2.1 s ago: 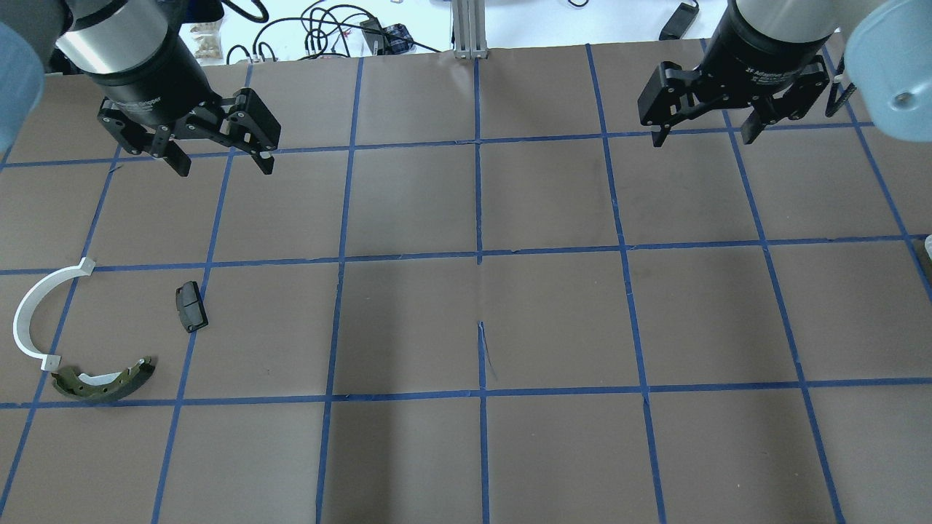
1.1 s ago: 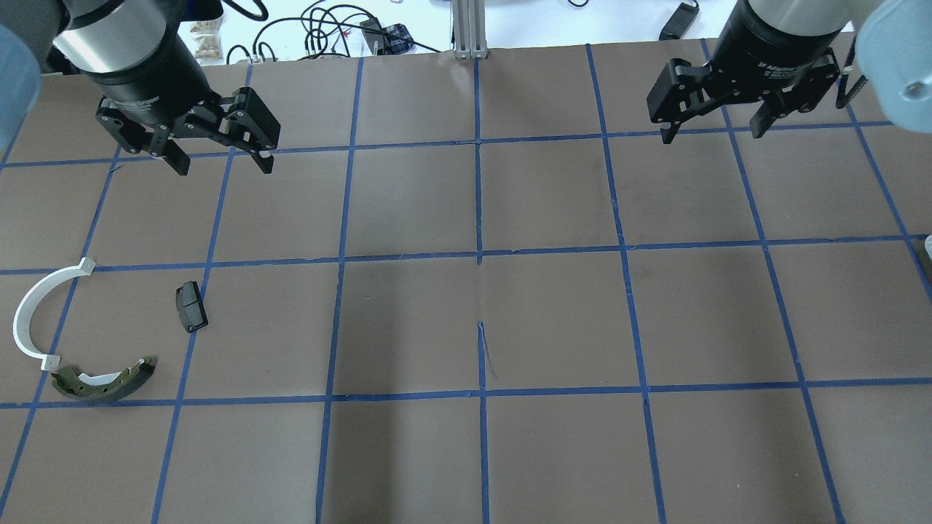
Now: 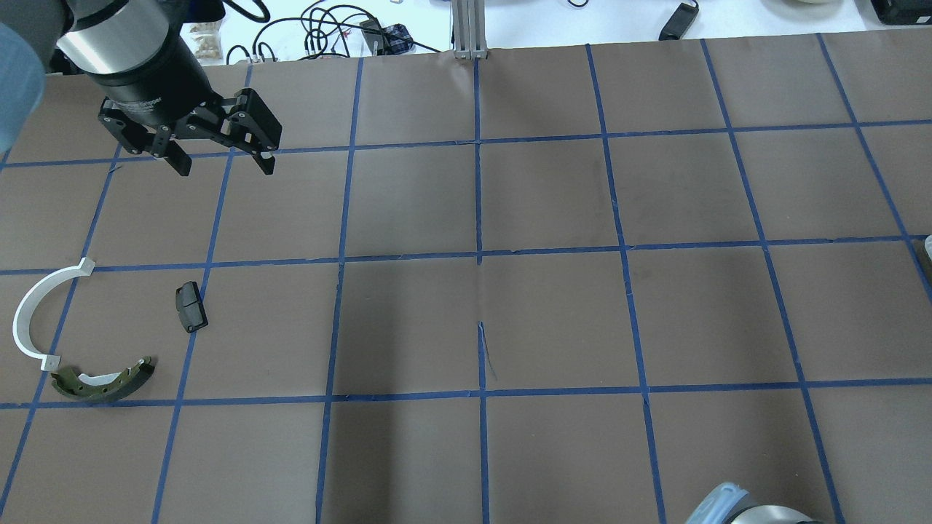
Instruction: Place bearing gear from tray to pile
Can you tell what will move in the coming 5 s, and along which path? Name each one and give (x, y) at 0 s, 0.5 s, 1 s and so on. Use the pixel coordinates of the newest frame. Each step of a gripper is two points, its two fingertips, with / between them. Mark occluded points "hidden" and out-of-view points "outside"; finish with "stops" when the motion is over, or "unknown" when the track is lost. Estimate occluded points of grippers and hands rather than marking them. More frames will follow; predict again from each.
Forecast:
robot's right gripper: outside outside outside outside outside outside outside outside outside outside (813, 249)/(817, 243)

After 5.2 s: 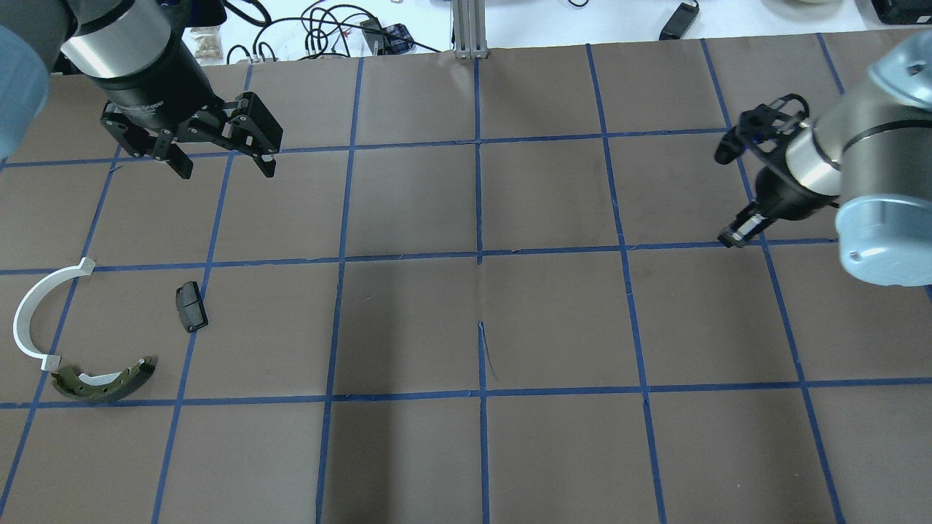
small black bearing gear: (730, 242) (620, 245) (511, 248) (460, 249) (460, 250) (460, 250) (460, 250) (460, 250) (460, 250) (460, 250) (429, 240)
robot's left gripper: (195, 174)/(270, 172) (195, 173)/(271, 171) (195, 173)/(271, 171) (195, 174)/(271, 171) (218, 188)/(290, 187) (340, 197)/(403, 193) (415, 221)/(469, 217) (437, 242)/(487, 234) (442, 253)/(484, 246) (453, 252)/(472, 249) (427, 239)/(435, 238)
robot's right gripper: (729, 240)/(735, 234) (553, 232)/(560, 229) (461, 235)/(468, 233) (480, 221)/(517, 211) (660, 175)/(712, 147) (874, 198)/(925, 170) outside outside outside outside outside

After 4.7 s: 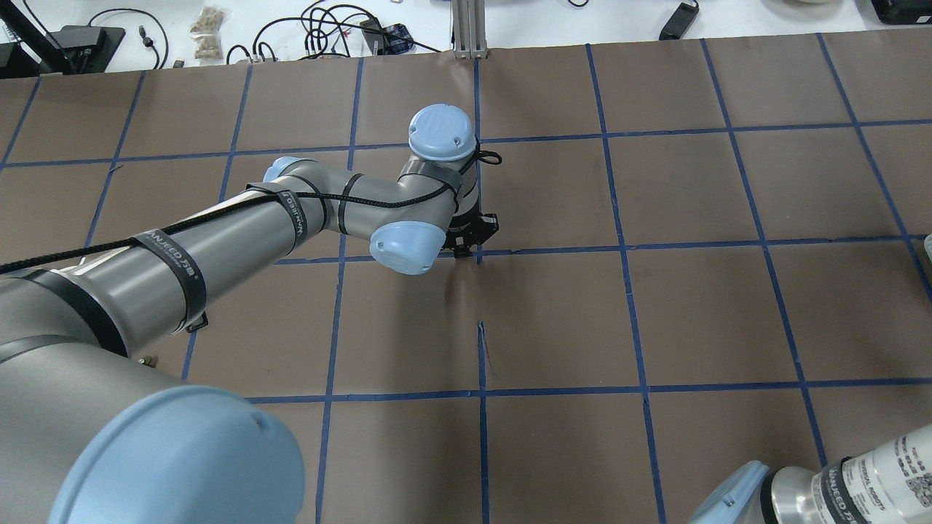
small black bearing gear: (460, 250) (414, 236) (294, 225) (131, 277) (114, 294) (105, 304) (105, 304) (105, 304) (105, 304) hidden hidden
small black bearing gear: hidden hidden (871, 235) (619, 241) (549, 256) (478, 272) stops
robot's left gripper: (458, 250)/(465, 249) (391, 230)/(399, 230) (237, 230)/(245, 231) (133, 276)/(140, 277) (104, 303)/(111, 303) (100, 294)/(125, 296) (123, 257)/(170, 260) (193, 237)/(243, 237) (334, 230)/(385, 224) (424, 250)/(474, 243) (443, 268)/(491, 263)
robot's right gripper: outside outside (807, 228)/(820, 225) (618, 235)/(632, 234) (516, 255)/(529, 254) (477, 266)/(490, 265) (478, 243)/(514, 240) (535, 179)/(601, 176) (607, 149)/(685, 145) (629, 140)/(709, 139) (628, 139)/(707, 137)

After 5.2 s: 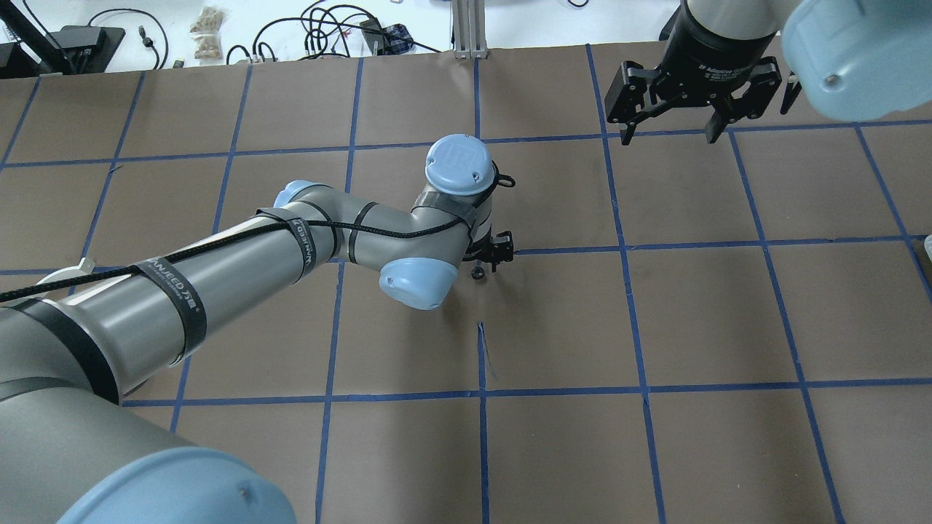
small black bearing gear: (478, 272) (478, 272) (462, 263) (360, 228) (238, 245) (122, 278) (122, 292) (130, 301) stops
robot's left gripper: (446, 270)/(492, 265) (462, 272)/(483, 270) (460, 261)/(473, 260) (336, 220)/(349, 221) (197, 240)/(211, 242) (118, 275)/(131, 277) (117, 289)/(129, 291) (117, 293)/(136, 296) (115, 258)/(162, 267) (170, 205)/(226, 207) (218, 168)/(289, 167)
robot's right gripper: (628, 137)/(707, 136) (629, 131)/(709, 130) (630, 132)/(710, 131) (630, 133)/(710, 132) (629, 133)/(710, 132) (630, 119)/(710, 117) (635, 128)/(713, 119) stops

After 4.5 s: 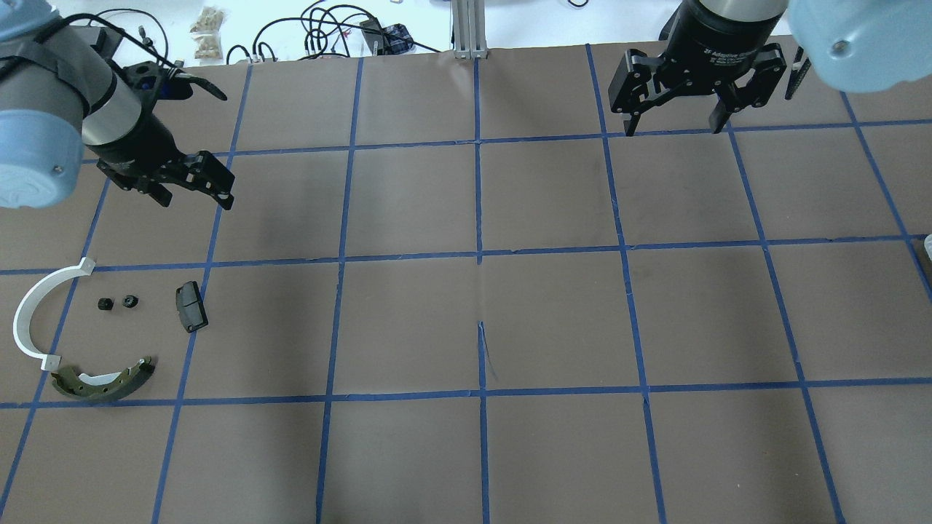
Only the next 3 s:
robot's left gripper: (173, 203)/(230, 205) (220, 166)/(291, 165) (229, 157)/(304, 157) (217, 151)/(294, 152) (188, 152)/(269, 153) (178, 154)/(258, 152) (197, 166)/(275, 159)
robot's right gripper: (632, 129)/(711, 127) (631, 129)/(710, 127) (626, 117)/(704, 114) (622, 107)/(698, 105) stops

